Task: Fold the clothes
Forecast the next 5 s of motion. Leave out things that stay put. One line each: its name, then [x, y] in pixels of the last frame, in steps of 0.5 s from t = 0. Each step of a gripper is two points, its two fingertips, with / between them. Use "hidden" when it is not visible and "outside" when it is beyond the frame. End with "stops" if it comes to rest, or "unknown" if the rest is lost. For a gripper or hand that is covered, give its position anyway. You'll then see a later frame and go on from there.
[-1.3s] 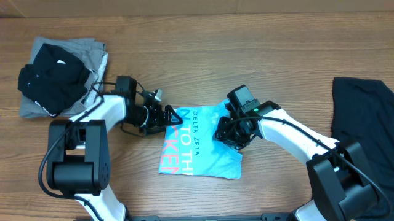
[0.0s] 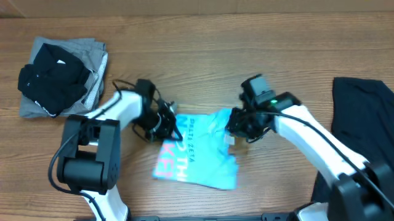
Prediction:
light blue printed T-shirt: [198, 149] [133, 113] [67, 76] [55, 72] [54, 72] stops
robot's left gripper: [179, 139]/[180, 139] [119, 24]/[120, 24] [31, 58]/[33, 56] [25, 104]/[34, 91] [24, 64]/[25, 63] [60, 93]/[63, 91] [49, 108]/[96, 107] [52, 141]/[102, 139] stops
robot's right gripper: [226, 130]/[233, 132] [228, 122]/[236, 124] [231, 127]/[239, 130] [231, 128]/[239, 130] [231, 127]/[239, 130] [232, 124]/[239, 127] [246, 83]/[273, 78] [254, 111]/[286, 103] [273, 93]/[313, 82] [292, 129]/[330, 126] [278, 130]/[310, 125]

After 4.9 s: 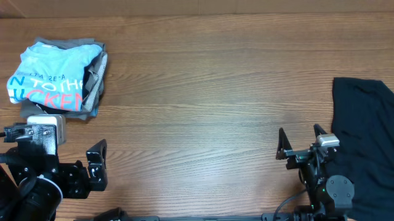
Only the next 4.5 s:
robot's left gripper: [53, 141]/[103, 140] [53, 141]/[103, 140] [53, 141]/[103, 140] [59, 134]/[109, 138] [93, 115]/[136, 129] [115, 131]/[150, 143] [126, 135]/[157, 146] stops

